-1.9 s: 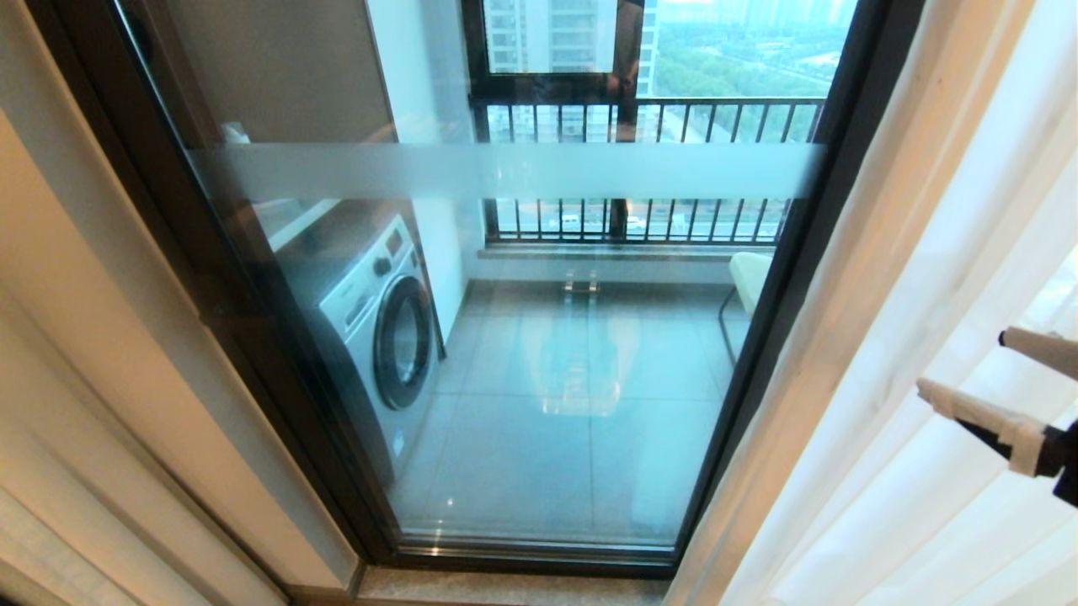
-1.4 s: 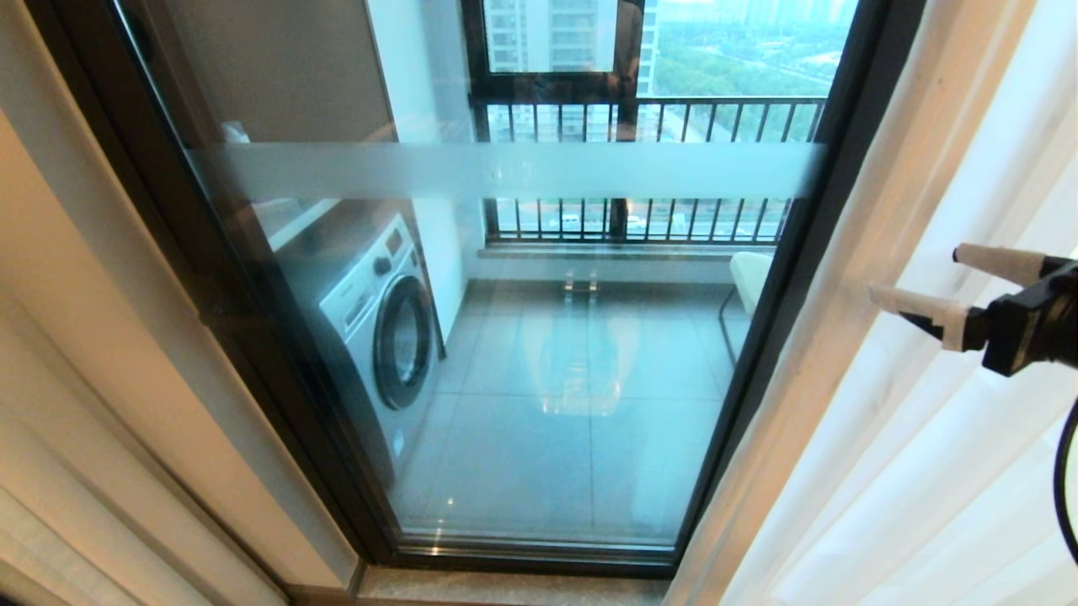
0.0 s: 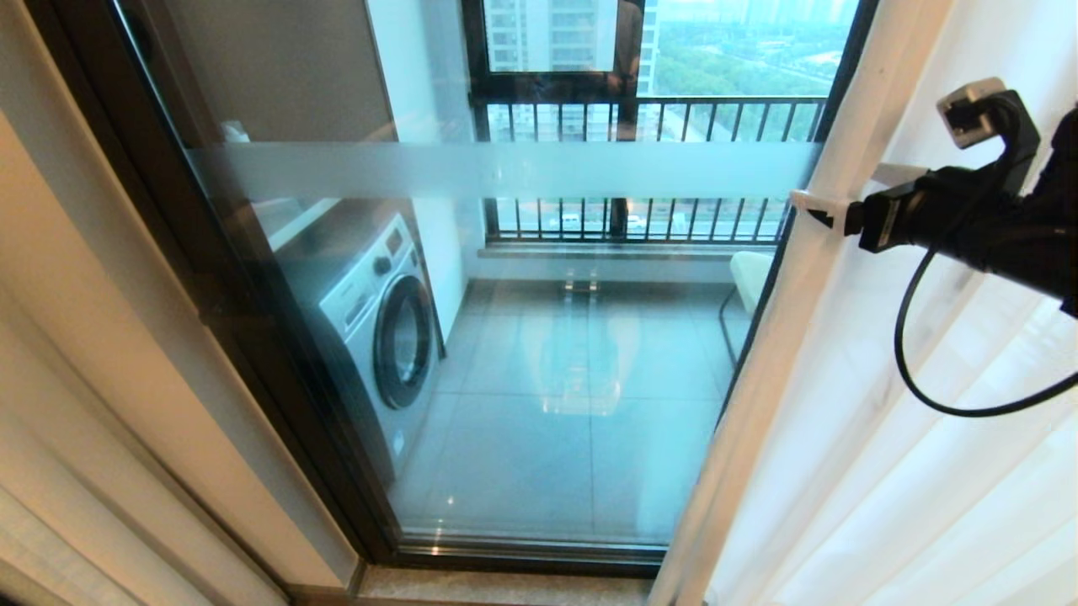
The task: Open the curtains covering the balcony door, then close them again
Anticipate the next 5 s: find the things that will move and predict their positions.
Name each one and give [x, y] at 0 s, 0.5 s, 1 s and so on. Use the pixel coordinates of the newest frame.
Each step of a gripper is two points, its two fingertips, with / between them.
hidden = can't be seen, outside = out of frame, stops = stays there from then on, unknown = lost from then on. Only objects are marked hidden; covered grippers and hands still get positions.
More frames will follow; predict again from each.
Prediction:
robot gripper: [792, 197]/[874, 172] [782, 183]/[863, 159] [790, 177]/[841, 164] [802, 169]/[825, 164] [830, 146]/[842, 143] [864, 127]/[874, 123] [902, 107]/[912, 106] [929, 106]/[939, 105] [937, 113]/[947, 111] stops

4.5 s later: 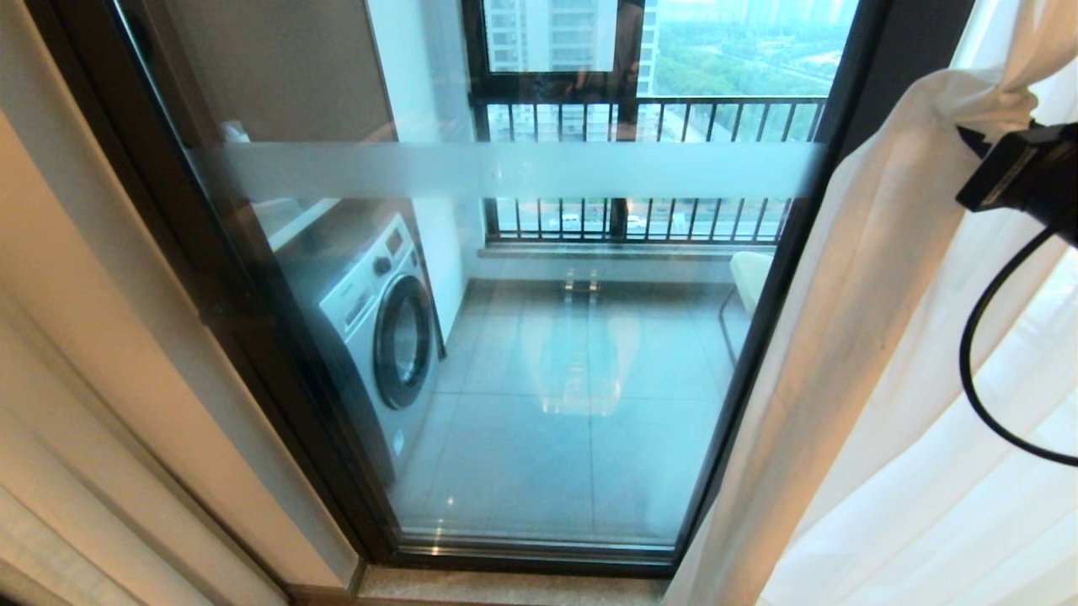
white sheer curtain: [930, 350] [930, 350] [921, 352] [914, 351] [901, 343] [885, 331] [869, 320] [862, 313] [854, 306] [840, 296] [828, 289]
robot gripper: [943, 113]/[953, 111] [942, 115]/[952, 114] [940, 123]/[950, 121] [949, 117]/[962, 114] [956, 114]/[984, 111] [961, 113]/[1010, 111] [965, 113]/[1036, 111] [970, 112]/[1042, 110] [975, 111]/[1048, 109] stops

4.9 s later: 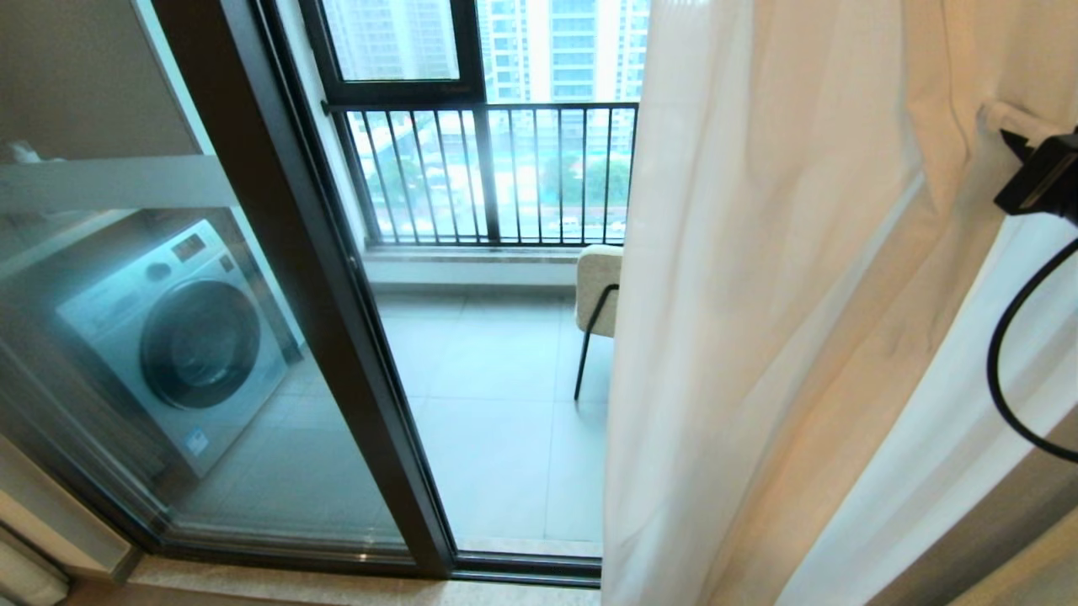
white sheer curtain: [832, 291] [818, 283] [808, 275] [810, 270] [799, 273] [795, 273] [813, 280] [837, 289] [864, 300] [897, 312] [935, 338]
robot gripper: [984, 111]/[1056, 109] [974, 114]/[1048, 111] [982, 112]/[1055, 110] [986, 109]/[1058, 107] [994, 93]/[1062, 91] [1039, 59]/[1076, 61] outside outside outside outside outside

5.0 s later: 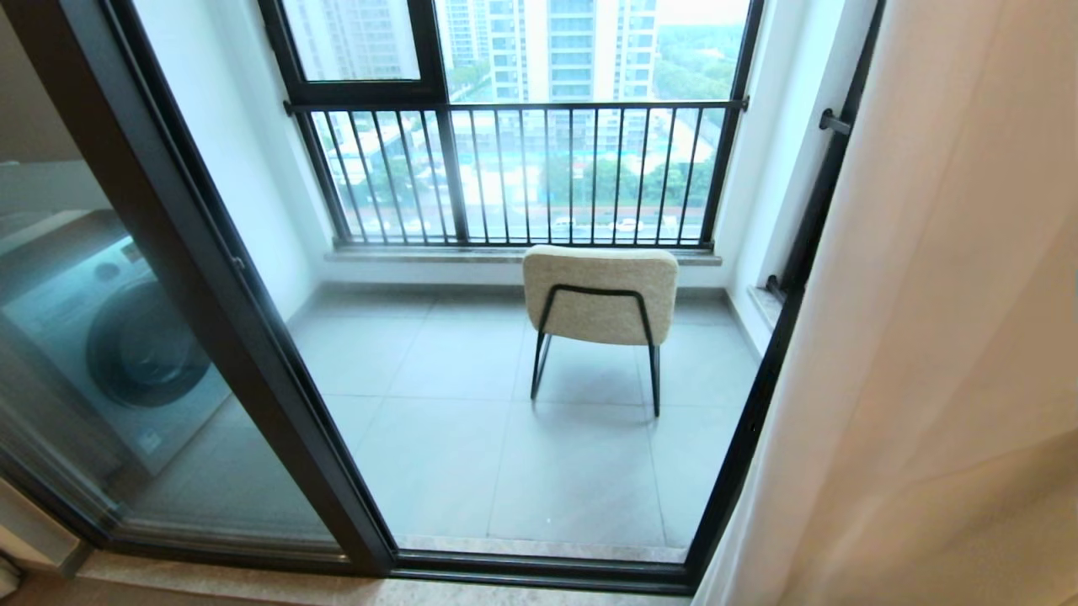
white sheer curtain: [935, 338] [965, 367] [983, 395] [984, 399] [981, 398] [978, 393] [956, 367] [942, 353] [938, 349] stops

